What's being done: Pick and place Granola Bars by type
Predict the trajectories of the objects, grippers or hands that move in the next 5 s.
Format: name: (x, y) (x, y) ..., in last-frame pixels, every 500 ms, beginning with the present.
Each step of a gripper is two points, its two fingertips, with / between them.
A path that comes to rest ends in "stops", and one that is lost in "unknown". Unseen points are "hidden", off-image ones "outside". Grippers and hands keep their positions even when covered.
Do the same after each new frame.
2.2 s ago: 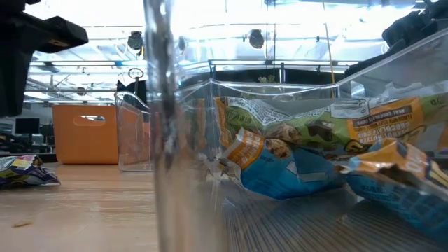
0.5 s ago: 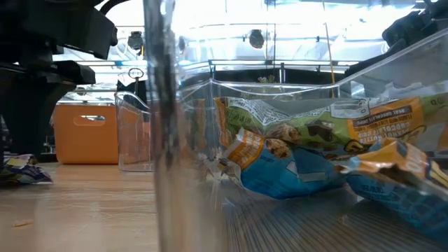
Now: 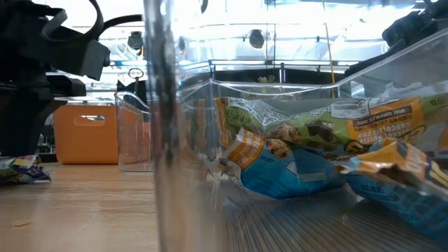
purple and green granola bar: (16, 170) (14, 169) (23, 167) (40, 106) hidden hidden hidden (60, 8) hidden hidden (98, 29)
robot's left gripper: (17, 172)/outside (9, 175)/outside (23, 174)/(20, 175) (72, 115)/(71, 116) outside outside outside outside outside outside outside

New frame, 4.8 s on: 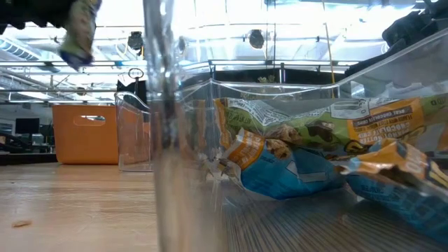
purple and green granola bar: (81, 29) (124, 28) (167, 28) (209, 27) (211, 45) (211, 46) (212, 70) hidden hidden hidden hidden
robot's left gripper: outside (128, 4)/(128, 3) (170, 2)/(169, 2) (206, 21)/(206, 20) (207, 41)/(207, 41) (207, 43)/(207, 42) (207, 47)/(207, 43) (207, 49)/(207, 44) (207, 46)/(208, 42) outside outside

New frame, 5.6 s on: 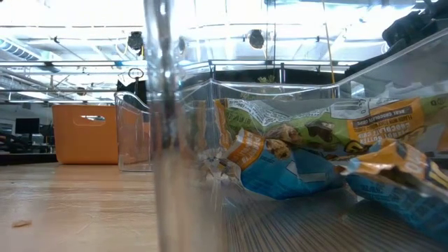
robot's left gripper: outside outside outside outside outside outside outside outside outside (14, 157)/(17, 153) (34, 154)/(41, 151)

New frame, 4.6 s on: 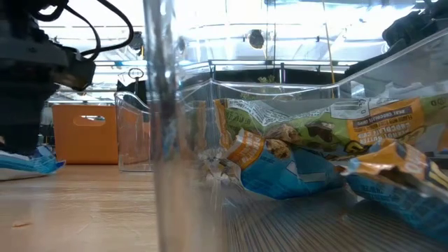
blue and white granola bar: (21, 164) (21, 164) (20, 164) (19, 164) (15, 163) (13, 162) (12, 162) (11, 162) (37, 101) (69, 18) hidden
robot's left gripper: (27, 155)/(32, 152) (34, 154)/(42, 151) (25, 162)/(32, 160) (21, 162)/(27, 161) (4, 164)/(6, 163) (2, 164)/(2, 164) outside outside (63, 122)/(63, 121) outside outside

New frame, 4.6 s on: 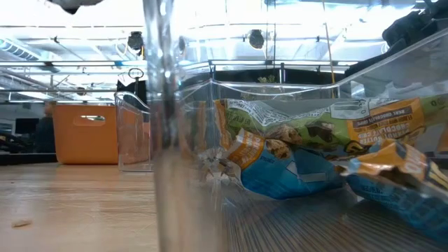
blue and white granola bar: (76, 1) hidden hidden hidden (83, 10) (110, 25) (144, 45) (178, 64) (167, 118) (165, 118) (162, 115)
robot's left gripper: outside outside outside outside outside outside (166, 8)/(166, 8) (188, 68)/(188, 68) (175, 96)/(175, 96) stops

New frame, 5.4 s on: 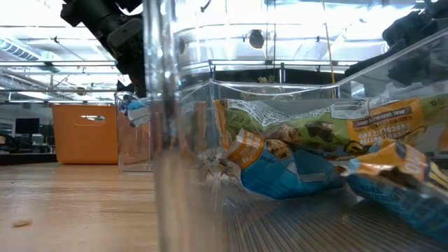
blue and white granola bar: (162, 115) (161, 120) (164, 134) (167, 149) (168, 155) stops
robot's left gripper: (173, 96)/(173, 96) (171, 102)/(171, 102) (174, 113)/(173, 112) (178, 111)/(178, 109) (186, 56)/(182, 34) outside outside outside outside outside outside

